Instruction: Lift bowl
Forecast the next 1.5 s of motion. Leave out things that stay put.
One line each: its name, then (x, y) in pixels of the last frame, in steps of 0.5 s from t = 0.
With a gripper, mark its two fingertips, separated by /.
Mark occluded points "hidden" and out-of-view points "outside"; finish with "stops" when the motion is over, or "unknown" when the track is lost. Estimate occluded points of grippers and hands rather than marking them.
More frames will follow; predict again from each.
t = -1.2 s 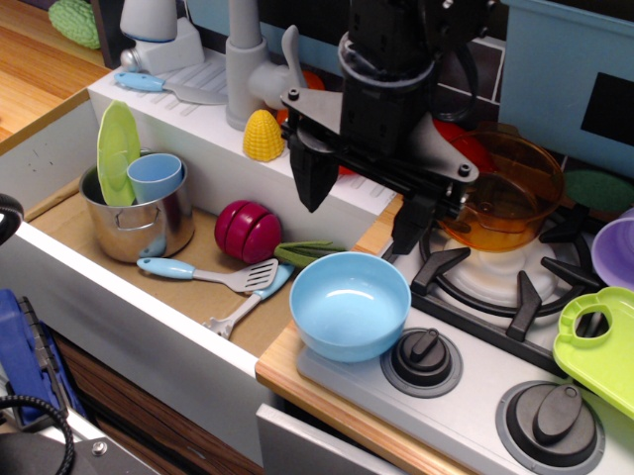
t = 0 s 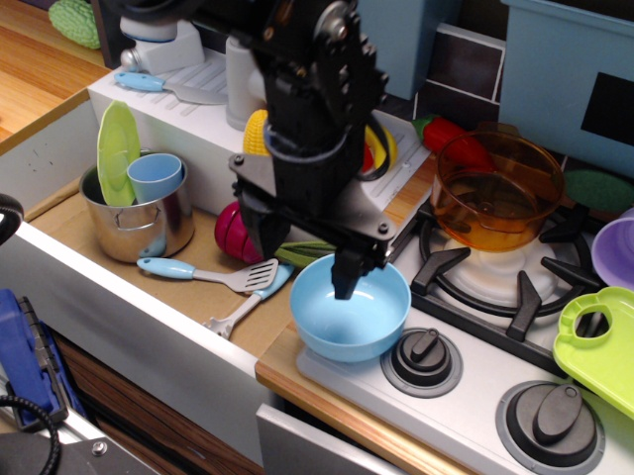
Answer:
black robot gripper: (265, 258)/(342, 298) (271, 282)/(338, 315) (289, 294)/(322, 310) (298, 297)/(313, 302)

